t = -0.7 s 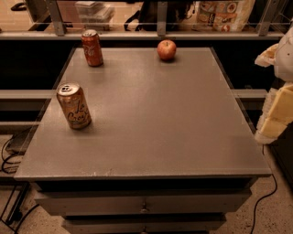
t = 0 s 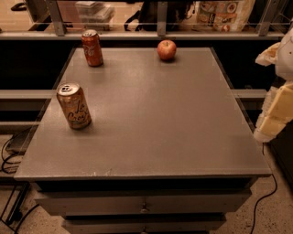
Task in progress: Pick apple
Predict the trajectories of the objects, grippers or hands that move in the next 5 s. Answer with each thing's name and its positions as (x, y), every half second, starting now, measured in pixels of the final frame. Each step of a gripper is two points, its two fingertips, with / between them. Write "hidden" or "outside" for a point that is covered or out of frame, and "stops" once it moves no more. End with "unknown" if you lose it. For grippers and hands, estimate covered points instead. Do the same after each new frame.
robot gripper: (260, 138)/(257, 61) (254, 124)/(259, 51) (248, 109)/(260, 42) (243, 99)/(261, 35) (239, 96)/(260, 33) (219, 88)/(241, 33) (199, 80)/(222, 34) (184, 74)/(209, 34) (181, 72)/(206, 33) (172, 65)/(198, 28) (165, 63)/(189, 30)

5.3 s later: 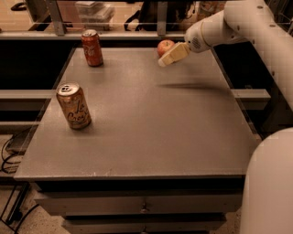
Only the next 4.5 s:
red apple: (167, 50) (167, 50) (167, 50) (167, 50) (167, 50) (167, 50) (163, 51) (165, 44) (169, 29) (177, 9)
robot gripper: (161, 63)/(184, 34) (160, 63)/(181, 37) (159, 63)/(179, 38) (155, 60)/(172, 40) (151, 58)/(166, 42) (150, 57)/(162, 43) (152, 54)/(158, 47) (155, 47)/(160, 40) (159, 34)/(163, 26) (166, 13)/(171, 6)

